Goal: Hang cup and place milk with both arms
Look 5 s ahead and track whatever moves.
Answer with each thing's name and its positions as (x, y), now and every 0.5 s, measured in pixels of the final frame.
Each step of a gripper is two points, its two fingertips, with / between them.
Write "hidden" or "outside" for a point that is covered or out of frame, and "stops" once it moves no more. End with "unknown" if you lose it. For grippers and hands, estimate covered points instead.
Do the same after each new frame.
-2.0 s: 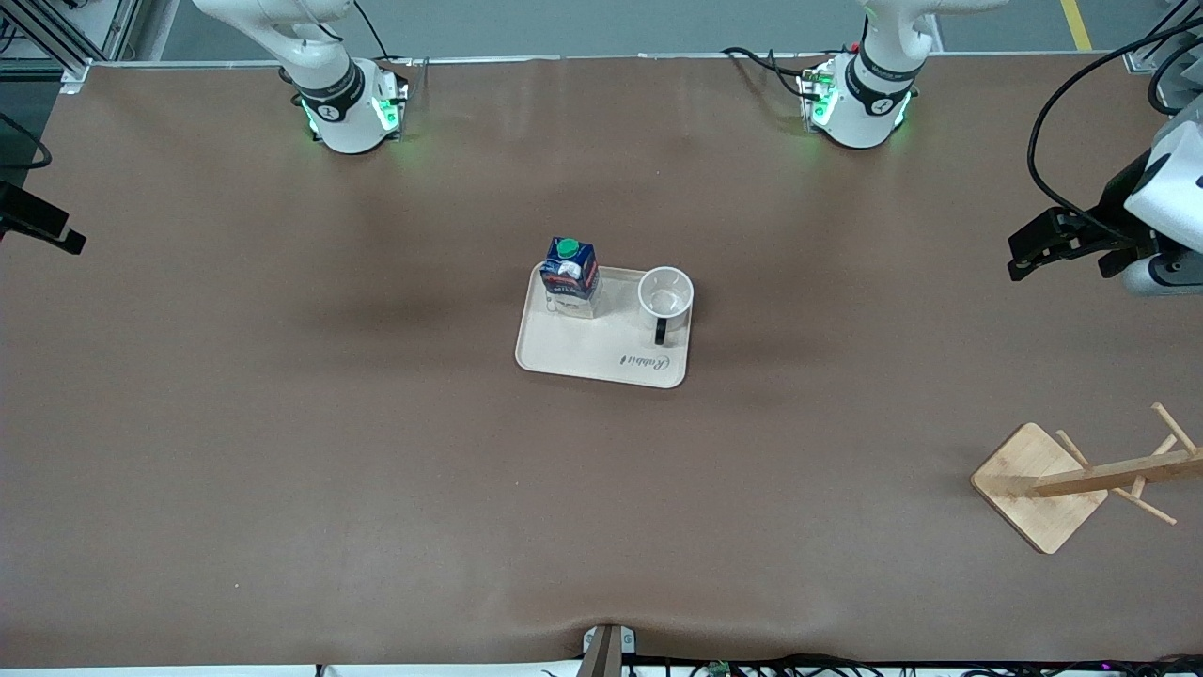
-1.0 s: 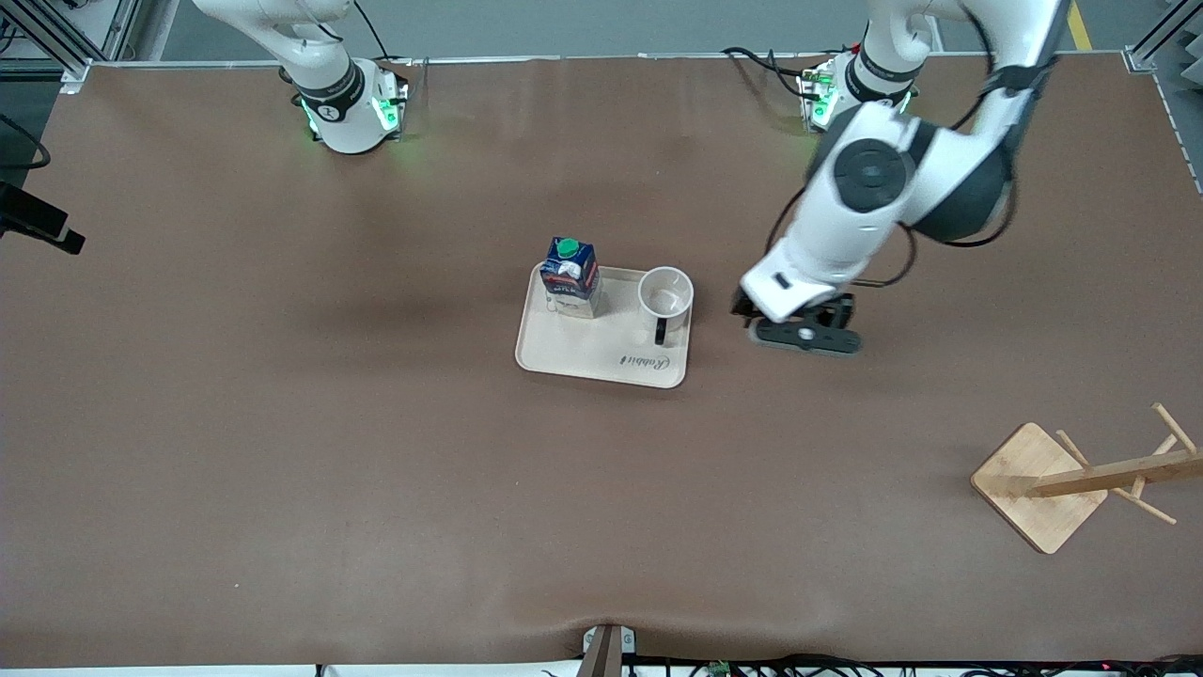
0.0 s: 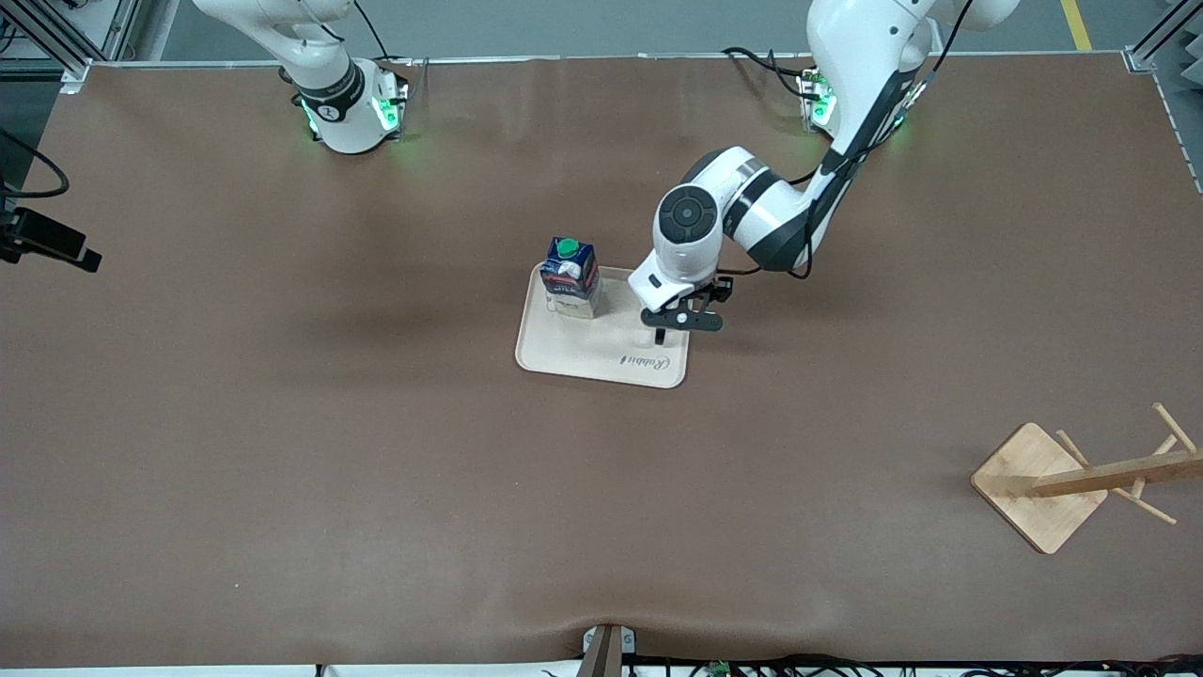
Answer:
white smiley mug: (665, 297) (656, 304) (703, 338) (854, 332) (1015, 320) (1105, 332) (1132, 355) (1136, 388) (1130, 432) (1126, 458) (1126, 441)
robot's left gripper: (669, 295)/(705, 298) (676, 302)/(679, 303) (725, 335)/(729, 335) (898, 328)/(903, 329) (1071, 326)/(1077, 328) (1163, 328)/(1169, 330) (1172, 371)/(1178, 373) (1197, 378)/outside outside (1163, 373)/outside (1078, 331)/(1151, 348)
robot's right gripper: (23, 256)/(96, 264) (43, 268)/(114, 275) (91, 278)/(158, 284) (176, 266)/(235, 272) (254, 250)/(309, 272) (327, 237)/(381, 267) (451, 247)/(507, 258) (483, 272)/(538, 280) (514, 266)/(568, 274) (536, 267)/(588, 275) (536, 265)/(574, 272)

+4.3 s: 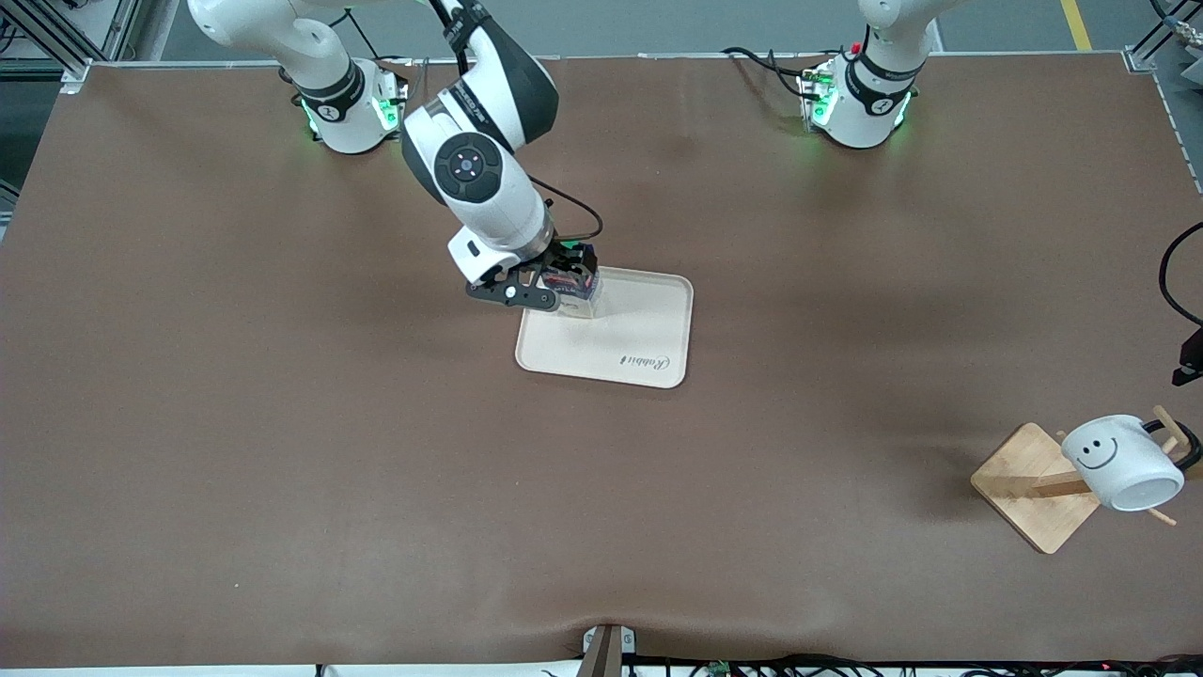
white smiley mug: (1126, 463) (1126, 446) (1125, 436) (1123, 440) (1126, 434) (1127, 433) (1126, 433) (1129, 428) (1129, 430) stops
blue and white milk carton: (570, 278) (565, 276) (548, 270) (482, 268) (379, 300) (288, 304) (273, 304) (265, 300) stops
robot's left gripper: (1179, 379)/outside (1102, 346)/(1176, 366) (1033, 310)/(1107, 320) (1013, 288)/(1093, 300) (1009, 228)/(1095, 238) (994, 193)/(1080, 198) (992, 201)/(1076, 203) (994, 205)/(1076, 207) (999, 208)/(1082, 209) stops
robot's right gripper: (528, 267)/(581, 274) (534, 266)/(582, 274) (522, 258)/(558, 269) (441, 254)/(473, 271) (329, 293)/(361, 311) (239, 298)/(272, 307) (223, 301)/(254, 307) (220, 293)/(249, 298) (217, 291)/(246, 295) (200, 290)/(249, 294) (169, 271)/(222, 276)

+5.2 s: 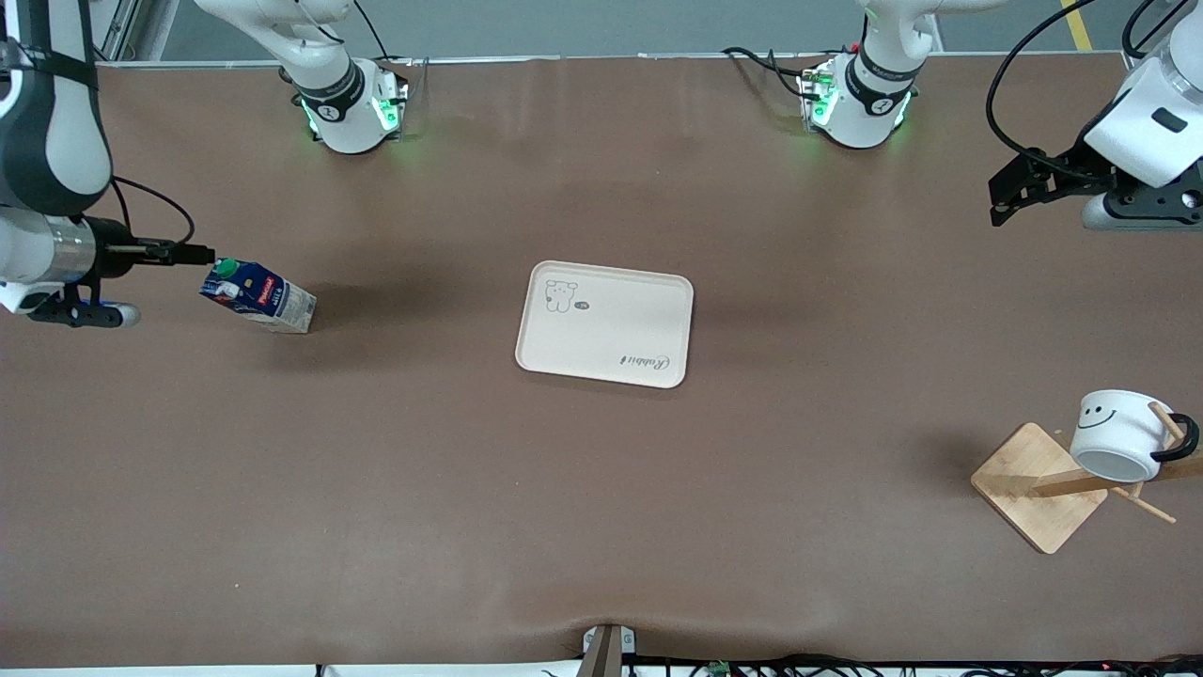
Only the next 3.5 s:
robot's left gripper: (997, 219)/(1080, 220) (997, 223)/(1080, 225) (995, 227)/(1078, 229) (1000, 218)/(1083, 219) (1003, 213)/(1087, 214) (1009, 212)/(1095, 213) (1014, 201)/(1101, 202) (1010, 199)/(1096, 200)
robot's right gripper: (156, 252)/(210, 256) (120, 269)/(179, 272) (99, 262)/(161, 270) (10, 208)/(86, 217) (6, 186)/(92, 190) (28, 175)/(110, 179) (17, 180)/(100, 182) outside/(80, 186)

